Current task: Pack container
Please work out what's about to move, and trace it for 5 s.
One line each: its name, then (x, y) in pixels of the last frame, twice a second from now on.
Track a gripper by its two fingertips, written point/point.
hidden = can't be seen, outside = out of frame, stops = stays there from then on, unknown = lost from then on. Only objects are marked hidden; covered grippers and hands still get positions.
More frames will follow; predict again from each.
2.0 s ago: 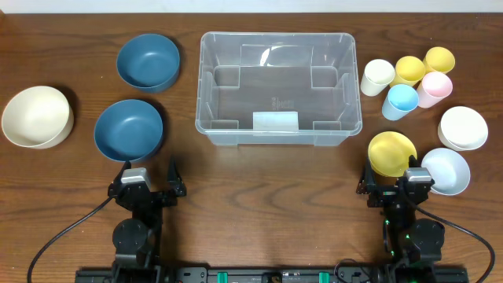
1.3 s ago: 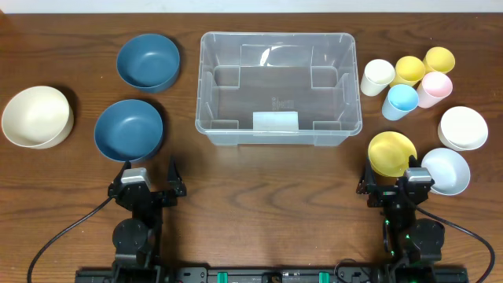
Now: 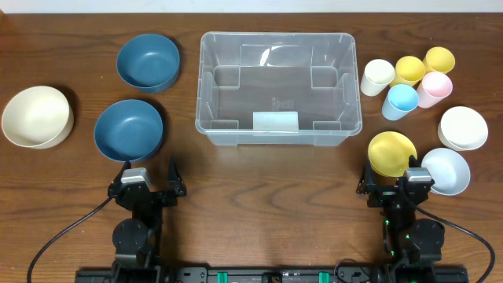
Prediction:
robot's right gripper: (368, 158)/(410, 159) (368, 158)/(410, 159) (368, 158)/(410, 159) (368, 158)/(410, 159) (368, 158)/(410, 159) (368, 158)/(410, 158) (357, 163)/(399, 156) (374, 149)/(420, 142) (366, 154)/(410, 144) (416, 175)/(462, 200) (455, 178)/(494, 219)

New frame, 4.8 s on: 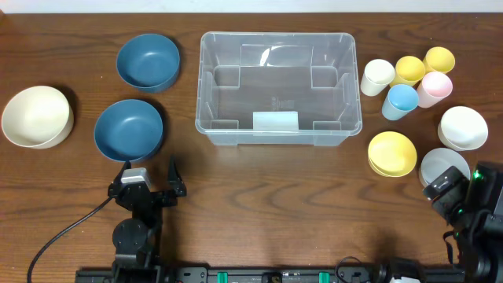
small pale blue bowl: (445, 171) (445, 171) (445, 171) (445, 171) (444, 172) (442, 175) (463, 156) (412, 77) (345, 45) (319, 56) (303, 73)
robot's right gripper: (450, 182)/(492, 221) (465, 174)/(496, 215) (467, 171)/(489, 204) (447, 182)/(463, 210) (446, 190)/(456, 208) (452, 199)/(452, 199) (477, 180)/(477, 180) (439, 80)/(439, 80) (363, 43)/(363, 43) (336, 69)/(336, 69) (323, 72)/(325, 73)

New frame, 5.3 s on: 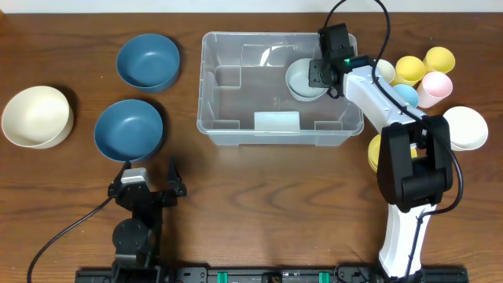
small white bowl: (463, 129) (463, 129) (463, 129) (462, 129) (461, 129) (456, 130) (455, 123) (451, 78) (345, 41) (309, 63) (308, 68)
robot's right gripper: (316, 72)/(331, 72) (296, 61)/(318, 58) (418, 60)/(443, 72) (484, 118)/(499, 138) (463, 138)/(473, 155) (462, 148)/(466, 153) (460, 154)/(460, 154) (488, 86)/(488, 86) (358, 44)/(358, 44) (329, 69)/(329, 69) (316, 68)/(337, 74)

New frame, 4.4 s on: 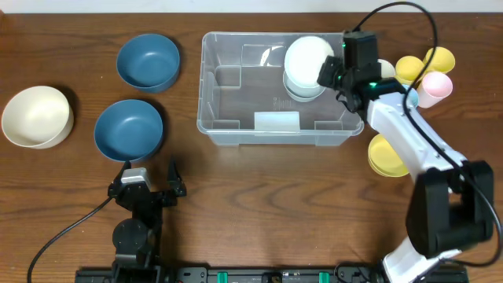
small white bowl: (309, 62) (308, 67) (307, 73) (307, 78) (307, 78) (307, 78) (307, 78) (307, 78) (307, 78) (304, 82) (308, 85)
small yellow bowl: (392, 154) (392, 154) (392, 154) (392, 154) (389, 155) (386, 156) (385, 124) (385, 85) (344, 62) (299, 76) (304, 74)
robot's right gripper: (330, 67)/(330, 67) (317, 66)/(339, 73) (310, 73)/(335, 79) (424, 118)/(456, 138) (408, 146)/(428, 164) (402, 170)/(402, 170) (400, 181)/(400, 181) (436, 131)/(436, 131) (358, 65)/(358, 65) (317, 79)/(317, 79) (312, 77)/(335, 82)

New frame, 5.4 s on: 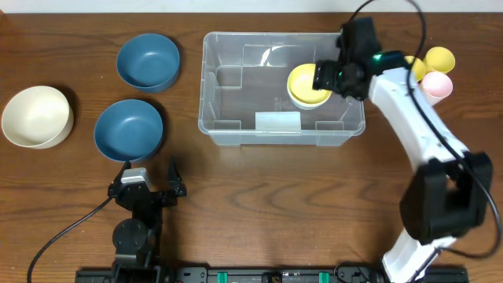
light blue cup: hidden (400, 102) (400, 102) (400, 102) (398, 102) (404, 100) (400, 83) (322, 107) (304, 123) stops
robot's right gripper: (317, 77)/(345, 83) (406, 84)/(436, 101) (418, 99)/(438, 114) (409, 107)/(417, 113) (413, 109)/(413, 109) (427, 106)/(427, 106) (408, 90)/(408, 90) (326, 108)/(326, 108) (319, 120)/(321, 120) (316, 100)/(329, 100) (426, 60)/(444, 68)

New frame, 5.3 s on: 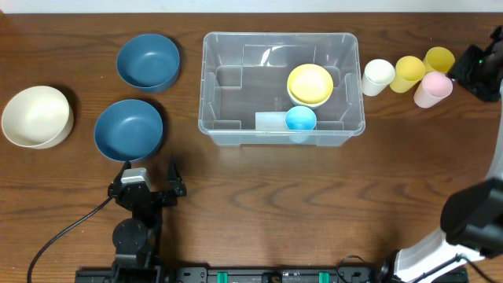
pink cup: (433, 90) (433, 90) (432, 92) (438, 83) (375, 72) (312, 92) (299, 112) (300, 117) stops
robot's right gripper: (454, 76)/(472, 89) (446, 92)/(460, 103) (440, 102)/(444, 105) (442, 108)/(442, 108) (389, 66)/(389, 66) (311, 104)/(311, 104) (317, 110)/(317, 110) (301, 112)/(323, 111) (364, 51)/(388, 57) (384, 76)/(401, 85) (380, 78)/(392, 86)

